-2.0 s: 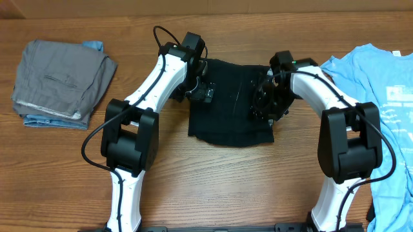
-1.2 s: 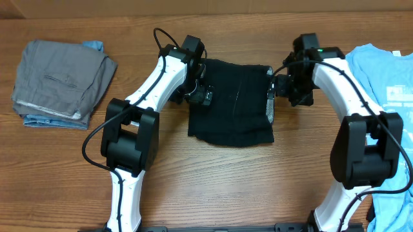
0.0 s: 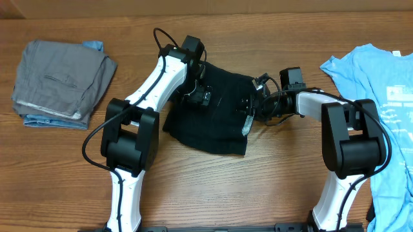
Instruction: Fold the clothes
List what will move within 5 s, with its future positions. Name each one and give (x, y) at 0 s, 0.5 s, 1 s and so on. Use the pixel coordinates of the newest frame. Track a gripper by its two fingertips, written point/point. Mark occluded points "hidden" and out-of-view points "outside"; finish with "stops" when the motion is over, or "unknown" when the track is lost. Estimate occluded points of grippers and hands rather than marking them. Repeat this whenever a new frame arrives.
black folded garment: (212, 110) (212, 108) (206, 99) (192, 81) (97, 48) (87, 68) (125, 66) (162, 65) (173, 70) (178, 78) (179, 79)
robot's left gripper: (181, 101)/(206, 105) (183, 102)/(208, 106) (178, 56)/(211, 63) (133, 71)/(179, 86) (158, 102)/(196, 124) (157, 118)/(194, 141) (157, 117)/(194, 142) (157, 121)/(194, 141) (157, 118)/(193, 138) (146, 104)/(187, 121) (147, 82)/(188, 81)
robot's right gripper: (233, 110)/(240, 114) (227, 105)/(232, 107) (239, 94)/(240, 94) (193, 69)/(194, 69) (110, 55)/(110, 54) (93, 73)/(94, 72) (156, 41)/(157, 41) (180, 47)/(181, 48) (174, 52)/(183, 68) (182, 95)/(203, 115) (219, 106)/(247, 122)

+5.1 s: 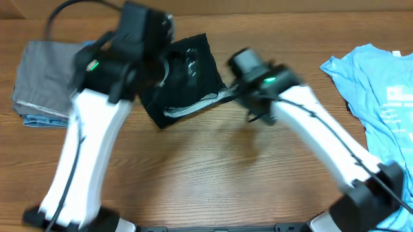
black folded garment: (179, 79) (177, 80) (174, 79) (173, 79) (172, 84) (171, 96) (180, 105) stops
robot's left gripper: (162, 72)/(197, 69) (211, 78)/(211, 78) (194, 112)/(195, 112) (203, 68)/(203, 68) (202, 81)/(203, 81) (202, 115)/(202, 115) (208, 135)/(208, 135) (169, 90)/(176, 89) (130, 131)/(155, 111) (144, 159)/(165, 138) (160, 151)/(182, 132)
robot's right gripper: (238, 96)/(266, 113) (318, 85)/(345, 108) (323, 85)/(350, 108) (323, 85)/(350, 108) (323, 85)/(350, 108) (323, 85)/(350, 108) (323, 85)/(350, 108) (323, 84)/(350, 108) (312, 76)/(341, 95) (281, 61)/(311, 65) (230, 71)/(230, 71)

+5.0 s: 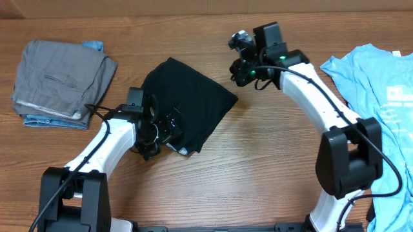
black folded garment: (182, 105) (183, 104) (184, 103) (185, 102) (185, 102) (185, 101) (185, 101) (186, 101) (188, 101) (184, 97) (143, 66)
robot's left gripper: (159, 151)/(181, 132) (159, 146)/(179, 127) (160, 138)/(180, 119) (161, 131)/(178, 111) (168, 125)/(184, 104) (168, 134)/(182, 116) (166, 123)/(179, 104) (170, 117)/(184, 99) (177, 113)/(177, 113) (173, 99)/(174, 98) (137, 64)/(138, 64)
robot's right gripper: (233, 71)/(233, 71) (218, 77)/(218, 77) (208, 98)/(208, 98) (208, 99)/(208, 99) (208, 100)/(208, 100) (208, 100)/(209, 100) (209, 101)/(209, 101) (209, 102)/(209, 102) (209, 102)/(209, 102) (282, 29)/(314, 33) (300, 38)/(331, 47)

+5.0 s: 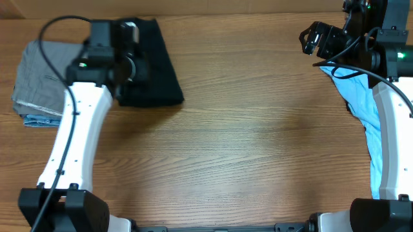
black folded garment: (143, 66) (75, 42) (63, 60) (61, 69) (55, 76) (57, 79) stops
robot's left gripper: (137, 64)/(138, 64) (58, 38)/(60, 37) (49, 62)/(50, 61) (50, 87)/(51, 86) (44, 108)/(47, 94) (11, 123)/(23, 88) (36, 82)/(36, 81) (72, 108)/(72, 107) (54, 64)/(55, 62) (98, 75)/(98, 74) (88, 64)/(88, 63)

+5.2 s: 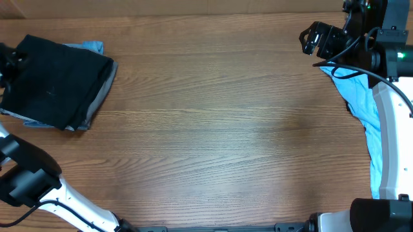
robot's left gripper: (33, 56)/(34, 55) (30, 91)/(31, 90) (8, 64)/(11, 58) (42, 47)/(63, 20) stops
robot's right gripper: (300, 38)/(331, 47) (300, 38)/(331, 47) (300, 38)/(331, 47) (300, 38)/(331, 47) (300, 38)/(331, 47) (331, 43)/(372, 46) (352, 192)/(402, 177) (317, 176)/(357, 158) (292, 136)/(324, 122) (286, 134)/(316, 122) (283, 134)/(311, 130)

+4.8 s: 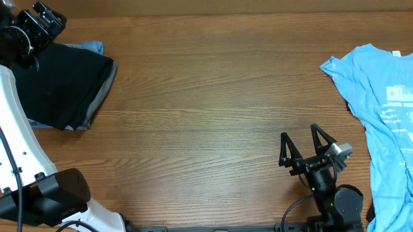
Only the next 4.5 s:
robot's left gripper: (42, 47)/(63, 20) (42, 47)/(63, 20) (42, 47)/(63, 20) (83, 40)/(118, 23) (119, 139)/(153, 136) (114, 129)/(145, 126) (113, 138)/(145, 135) stops

